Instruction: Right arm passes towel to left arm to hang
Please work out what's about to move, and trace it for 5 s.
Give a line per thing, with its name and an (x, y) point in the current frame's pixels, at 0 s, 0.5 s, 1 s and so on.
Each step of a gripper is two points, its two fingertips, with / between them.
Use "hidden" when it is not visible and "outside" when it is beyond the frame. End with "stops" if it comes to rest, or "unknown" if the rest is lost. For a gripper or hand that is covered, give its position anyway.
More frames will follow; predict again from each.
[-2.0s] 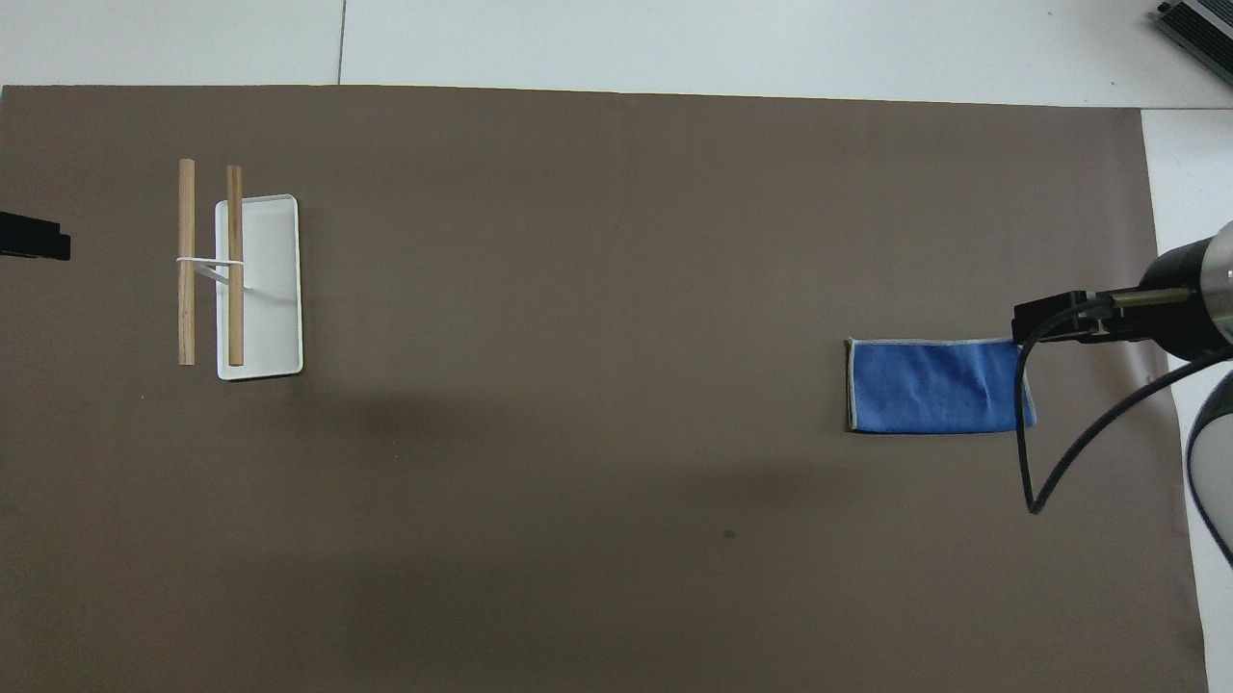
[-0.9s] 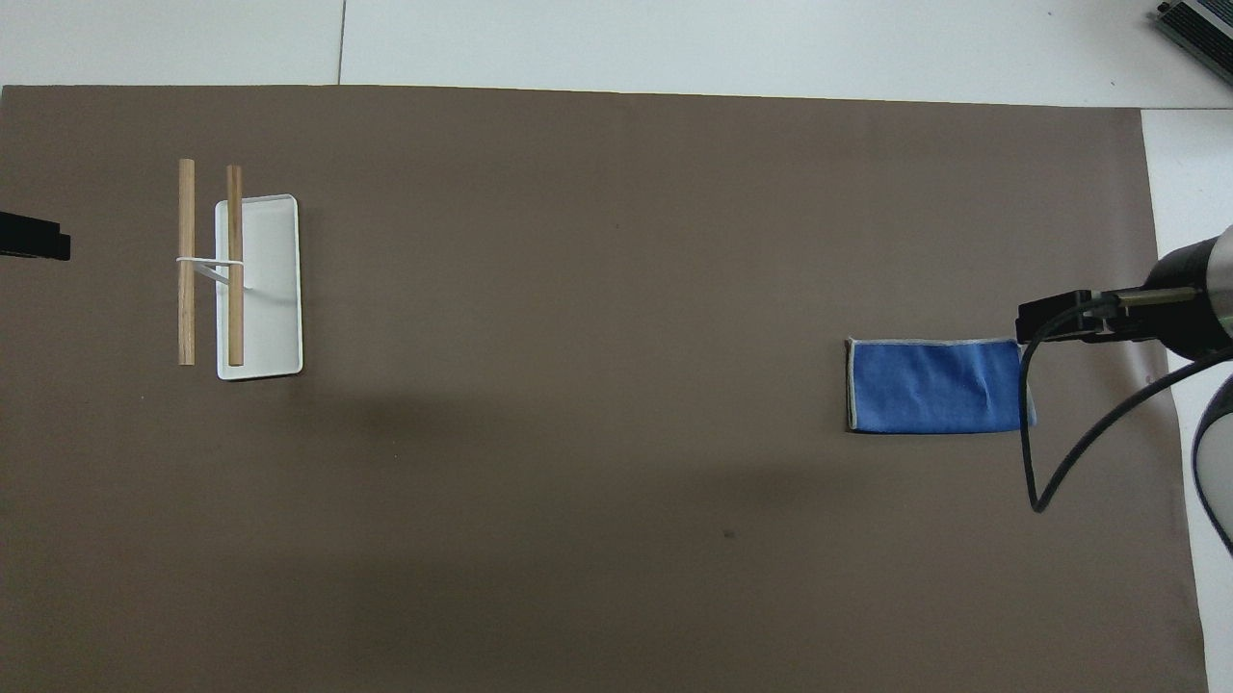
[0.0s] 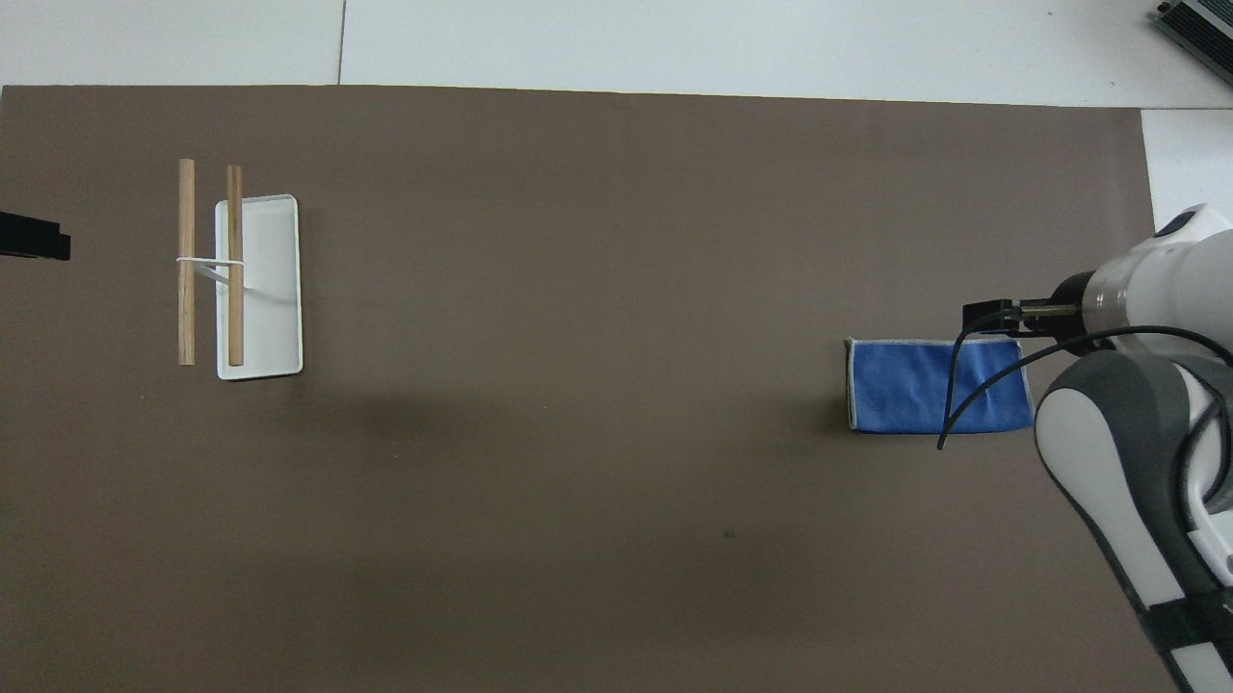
blue towel: (940, 385) (940, 385) (940, 385) (940, 385) (940, 384) (937, 377) (933, 338) (841, 318) (697, 301) (594, 282) (568, 269)
robot's right gripper: (1051, 325)/(969, 322) (1007, 348)/(933, 345) (987, 366)/(919, 362) (965, 382)/(901, 379) (955, 382)/(906, 379) (934, 376)/(925, 375) (956, 333)/(945, 333) (855, 310)/(844, 309) (723, 299)/(713, 294) (609, 277)/(600, 270) (589, 267)/(581, 258)

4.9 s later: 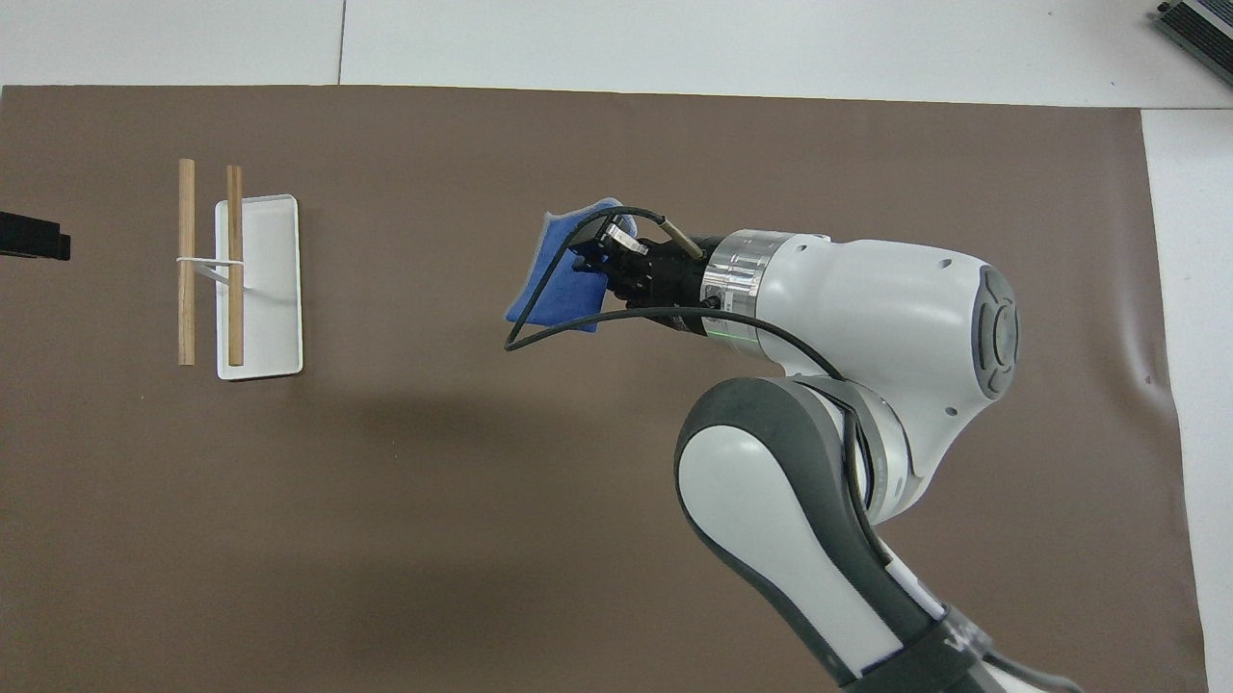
robot's left gripper: (55, 245)/outside (55, 245)/outside (110, 267)/(6, 278) (317, 253)/(251, 309) (457, 267)/(422, 343) (517, 238)/(503, 320) (514, 220)/(507, 296) (521, 248)/(519, 270) (522, 271)/(522, 275) (520, 252)/(510, 314) (519, 249)/(517, 337)

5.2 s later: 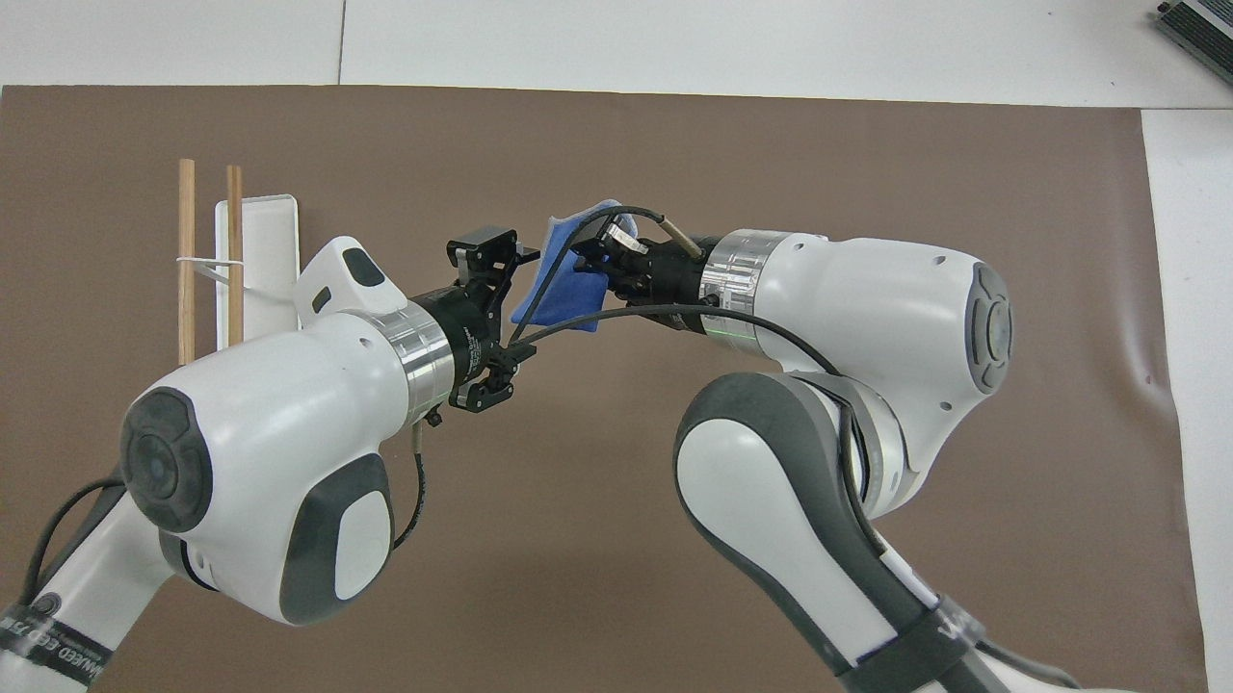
blue towel: (568, 268) (572, 268) (573, 266) (510, 274) (363, 274) (225, 250) (175, 233) (204, 235) (219, 237) stops
robot's left gripper: (529, 252)/(527, 340) (535, 253)/(535, 312) (538, 283)/(537, 286) (485, 256)/(485, 258) (327, 212)/(327, 214) (134, 209)/(135, 211) (32, 220)/(32, 222) (91, 254)/(91, 256) (90, 251)/(90, 280) (25, 202)/(26, 276) outside
robot's right gripper: (589, 268)/(581, 260) (589, 268)/(581, 260) (589, 268)/(581, 260) (591, 274)/(577, 260) (712, 280)/(659, 234) (864, 299)/(787, 271) (949, 312)/(859, 300) (1003, 340)/(908, 332) (1042, 361)/(942, 357) (1065, 330)/(963, 324) (1078, 318)/(977, 309)

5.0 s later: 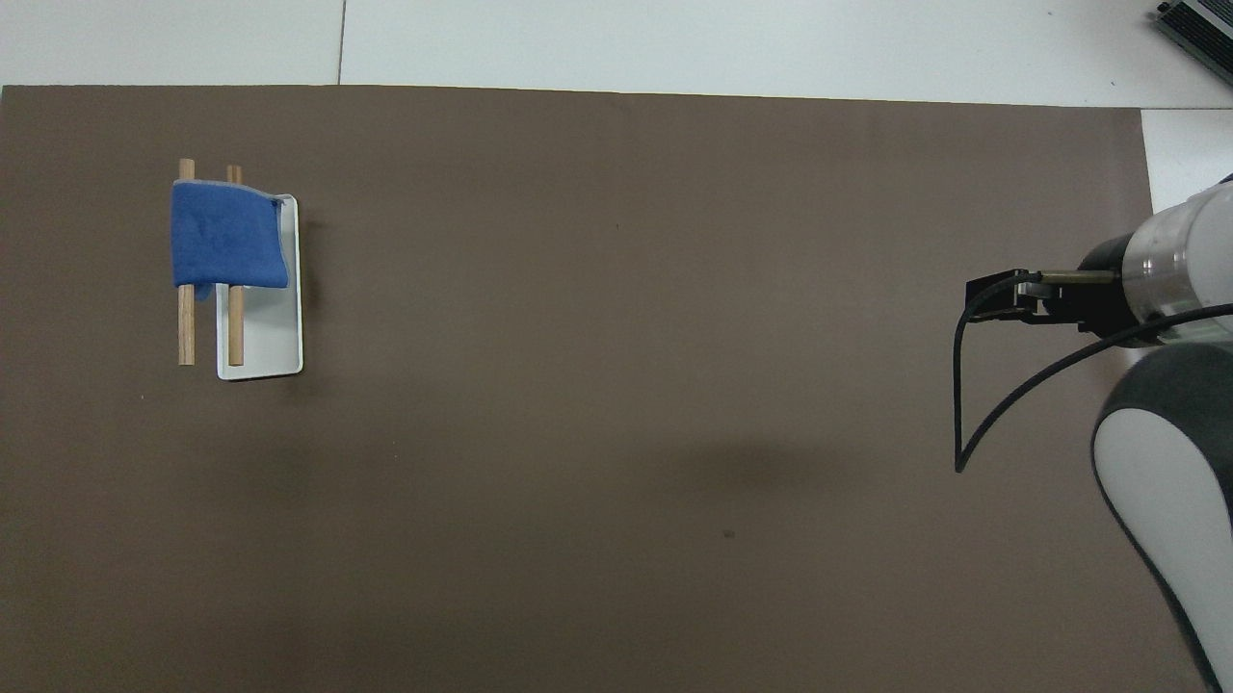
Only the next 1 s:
robot's left gripper: outside (57, 290)/outside (125, 307)/(8, 334)

